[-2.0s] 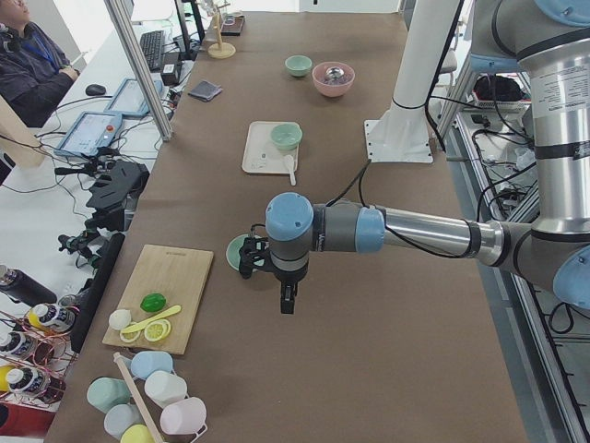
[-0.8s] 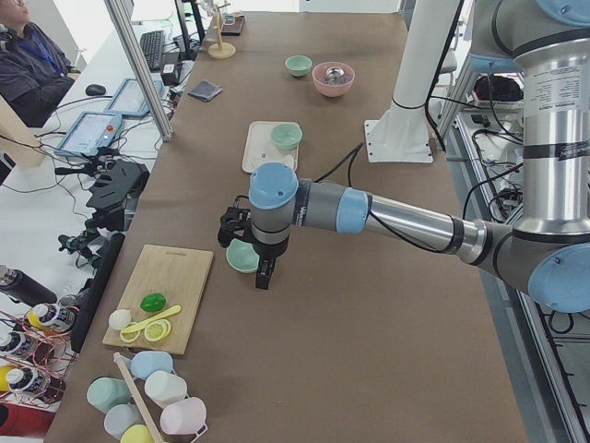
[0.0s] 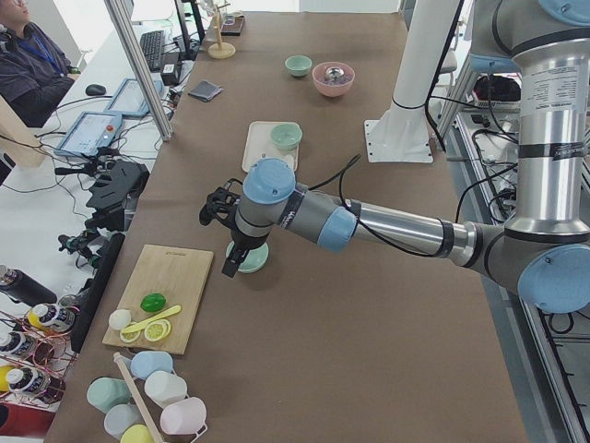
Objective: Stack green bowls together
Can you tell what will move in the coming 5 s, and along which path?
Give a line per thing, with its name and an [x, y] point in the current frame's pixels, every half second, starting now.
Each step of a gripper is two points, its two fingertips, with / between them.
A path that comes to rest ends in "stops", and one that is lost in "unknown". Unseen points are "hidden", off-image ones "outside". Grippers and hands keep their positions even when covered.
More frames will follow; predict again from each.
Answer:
green bowl: [247, 253] [247, 253] [247, 253] [247, 253] [247, 253] [247, 253] [247, 253] [247, 253] [247, 252] [251, 220] [256, 181]
robot's left gripper: [231, 271]/[248, 242] [220, 256]/[239, 230] [218, 254]/[235, 230] [223, 264]/[236, 240] [228, 271]/[238, 252] [234, 274]/[241, 262] [237, 274]/[242, 265] [237, 275]/[242, 267] [239, 271]/[240, 269] [234, 246]/[234, 245] [241, 197]/[242, 196]
robot's right gripper: [297, 1]/outside [294, 8]/[287, 2] [289, 29]/[285, 22] [287, 44]/[285, 35] stops

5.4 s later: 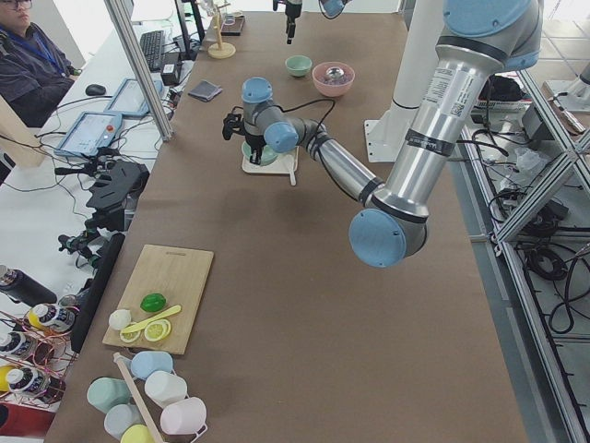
green bowl: [260, 151] [272, 142] [284, 132] stops
robot's left gripper: [257, 165]/[257, 164] [277, 141]/[277, 140] [286, 138]/[286, 137] [288, 140]/[288, 139] [286, 143]/[286, 142] [286, 144]/[286, 143] [286, 145]/[286, 144] [285, 144]/[285, 144] [285, 145]/[285, 144] [285, 144]/[286, 139] [285, 143]/[286, 126]

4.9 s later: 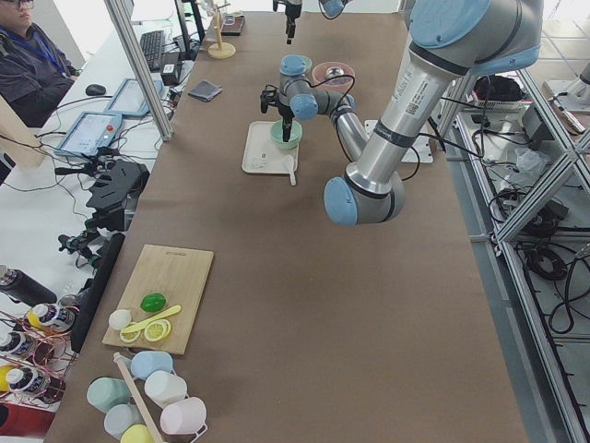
green bowl: [298, 66] [298, 66] [298, 66] [298, 66] [298, 66] [295, 66] [290, 66] [285, 67] [284, 79] [285, 96] [287, 112]
robot's left gripper: [285, 142]/[287, 125] [271, 158]/[276, 141] [238, 216]/[254, 198] [238, 280]/[257, 257] [247, 293]/[265, 268] [248, 293]/[266, 268] [248, 293]/[266, 269] [249, 295]/[267, 270] [252, 298]/[269, 273] [256, 303]/[273, 277] [270, 313]/[283, 284]
robot's right gripper: [286, 46]/[285, 36] [287, 47]/[285, 37] [289, 49]/[287, 40] [290, 56]/[288, 47] [294, 64]/[293, 56] [296, 65]/[295, 59] [296, 63]/[296, 63] [288, 62]/[288, 62] [273, 74]/[273, 73] [283, 101]/[283, 100] [287, 107]/[288, 107]

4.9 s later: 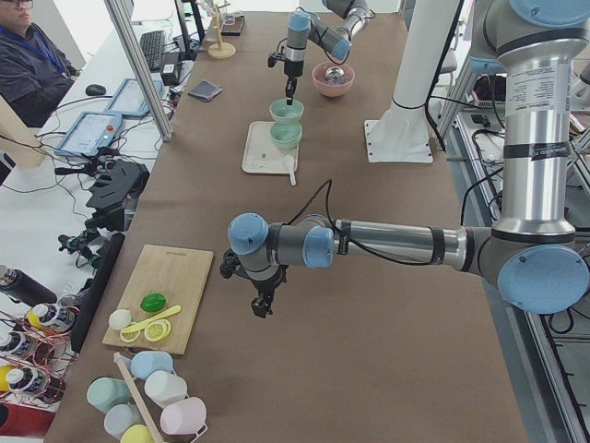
green bowl: [287, 112] [289, 116] [288, 120] [286, 122] [285, 125] stops
robot's left gripper: [269, 311]/[283, 283] [278, 324]/[290, 293] stops
robot's right gripper: [287, 107]/[287, 106] [291, 111]/[291, 110] [288, 116]/[288, 115] [287, 117]/[287, 116] [286, 118]/[286, 118] [286, 119]/[286, 119] [286, 120]/[286, 120] [287, 121]/[287, 121] [287, 122]/[287, 121] [287, 122]/[287, 121] [283, 123]/[287, 115]

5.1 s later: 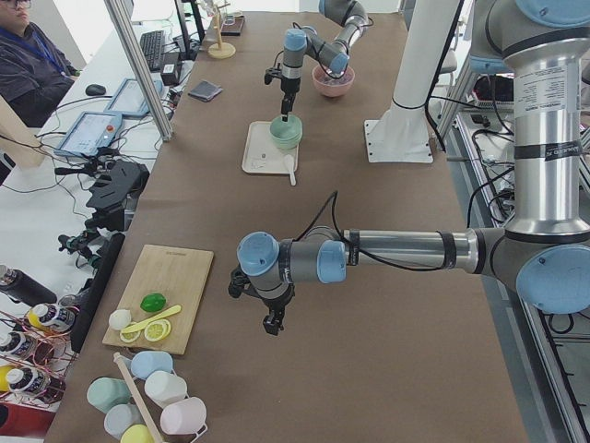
robot's left gripper: [280, 327]/[291, 296] [280, 329]/[290, 298] [279, 339]/[285, 304] [279, 339]/[285, 303] [276, 327]/[279, 291] [278, 325]/[280, 290] [280, 327]/[282, 292] [282, 329]/[283, 293] [281, 326]/[283, 290] [284, 329]/[285, 293] [285, 330]/[286, 294]
robot's right gripper: [283, 122]/[287, 113] [276, 109]/[280, 100] [272, 80]/[275, 72] [279, 58]/[283, 50] [291, 28]/[293, 20] [307, 14]/[308, 6] [312, 3]/outside stops

